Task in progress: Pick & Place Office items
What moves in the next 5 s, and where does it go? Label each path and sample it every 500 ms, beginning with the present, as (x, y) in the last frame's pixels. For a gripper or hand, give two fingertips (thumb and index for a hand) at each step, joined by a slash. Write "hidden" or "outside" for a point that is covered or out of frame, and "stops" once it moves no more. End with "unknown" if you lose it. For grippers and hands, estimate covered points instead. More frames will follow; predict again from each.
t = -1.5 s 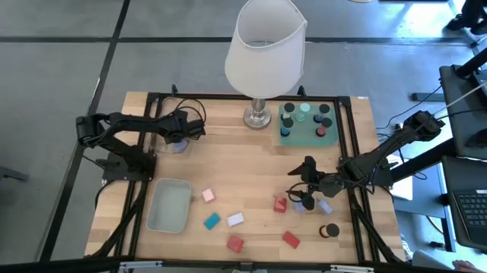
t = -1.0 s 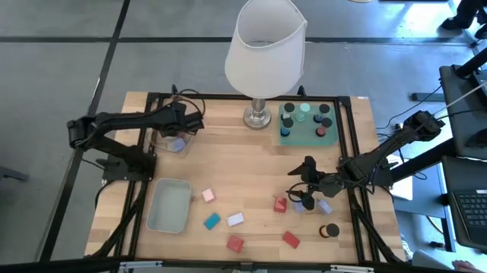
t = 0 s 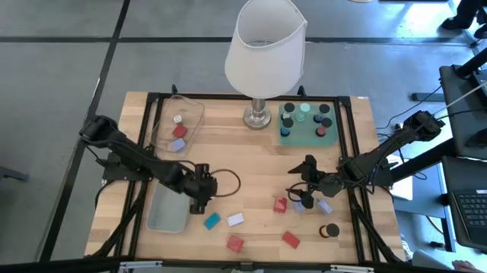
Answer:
robot's left gripper: (213, 185)/(212, 198) (214, 187)/(210, 198) (224, 185)/(219, 196) (226, 186)/(223, 198) (222, 196)/(216, 206) (214, 195)/(205, 204) (215, 191)/(204, 202) (216, 189)/(206, 201) (215, 193)/(209, 200) (216, 191)/(207, 202) (217, 194)/(210, 207)

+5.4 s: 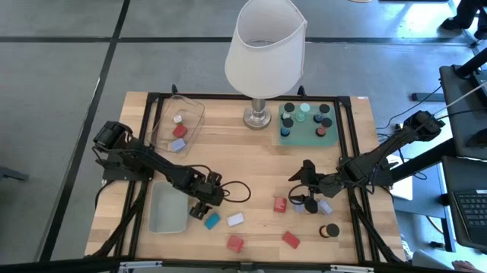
robot's left gripper: (218, 195)/(212, 208) (216, 195)/(209, 208) (212, 195)/(202, 205) (211, 194)/(206, 201) (221, 150)/(225, 159) (178, 114)/(185, 121) (172, 125)/(180, 130) (174, 128)/(181, 133) (176, 124)/(184, 129) (174, 123)/(184, 128) (188, 118)/(196, 124)

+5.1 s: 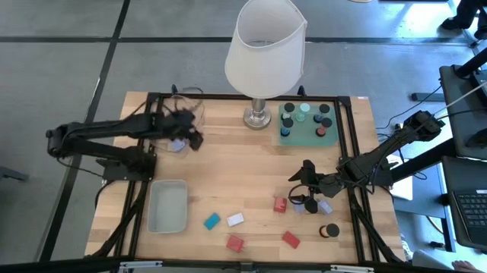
robot's left gripper: (196, 128)/(203, 134) (225, 185)/(228, 196) (226, 200)/(230, 211) (224, 209)/(229, 221) (212, 211)/(218, 222) (212, 207)/(217, 218) (216, 208)/(219, 215) (200, 180)/(204, 187) (174, 190)/(180, 195) (171, 191)/(177, 196) (168, 194)/(176, 199)

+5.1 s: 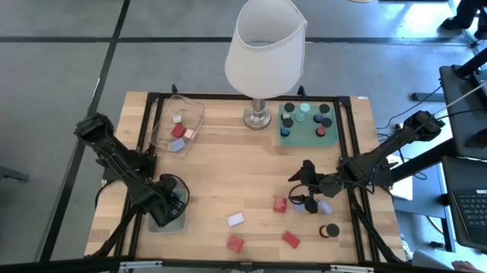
pale lavender block: (235, 219) (235, 219) (235, 219) (235, 219) hidden hidden (235, 219) (235, 218) (235, 215) (231, 211) (202, 210)
robot's left gripper: (166, 195)/(175, 200) (180, 190)/(187, 194) (225, 183)/(227, 193) (243, 191)/(246, 203) (243, 201)/(246, 215) (240, 214)/(241, 227) (238, 214)/(240, 227) (240, 212)/(242, 226) (235, 209)/(239, 221) (235, 212)/(237, 220) (205, 204)/(209, 211)

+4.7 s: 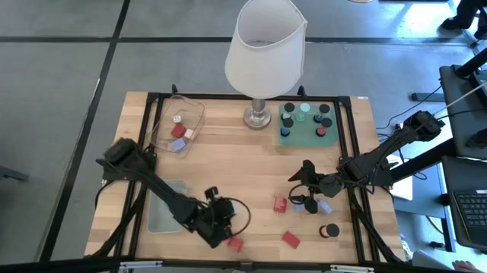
pale lavender block: (230, 209) (183, 210) (170, 212) (167, 217) (167, 219) hidden hidden (167, 219) stops
robot's left gripper: (232, 206)/(235, 214) (183, 207)/(188, 213) (168, 210)/(173, 215) (162, 213)/(169, 218) (162, 212)/(170, 218) (164, 207)/(172, 214) (209, 210)/(212, 223) (238, 225)/(236, 240) (236, 229)/(232, 247) (236, 232)/(232, 249) (236, 234)/(233, 245)

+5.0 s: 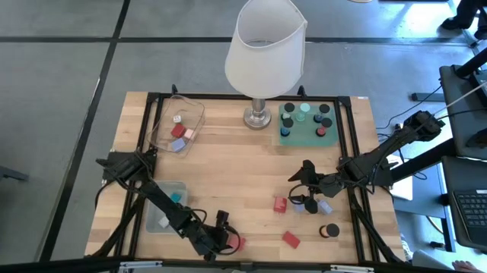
red block: (237, 242) (242, 209) (215, 143) (183, 124) hidden hidden hidden (164, 142) stops
human hand: (456, 269)/(453, 262) (456, 269)/(453, 262) (456, 269)/(453, 262) (456, 269)/(453, 262) (456, 269)/(453, 262) (456, 269)/(453, 262) (456, 269)/(453, 262) (448, 265)/(444, 257) (443, 261)/(439, 251) (443, 257)/(443, 246) (444, 256)/(444, 243)
robot's left gripper: (236, 234)/(233, 245) (238, 203)/(241, 215) (210, 142)/(218, 150) (177, 125)/(186, 130) (166, 134)/(175, 138) (164, 137)/(174, 142) (167, 134)/(176, 140) (199, 132)/(208, 139) (224, 169)/(229, 180) (230, 192)/(233, 204) (231, 196)/(234, 207)
robot's right gripper: (288, 198)/(288, 181) (288, 198)/(288, 181) (288, 198)/(288, 181) (288, 198)/(288, 181) (288, 198)/(288, 181) (288, 198)/(288, 181) (288, 198)/(288, 181) (288, 198)/(288, 181) (287, 197)/(288, 180) (284, 196)/(286, 183) (280, 189)/(283, 178)

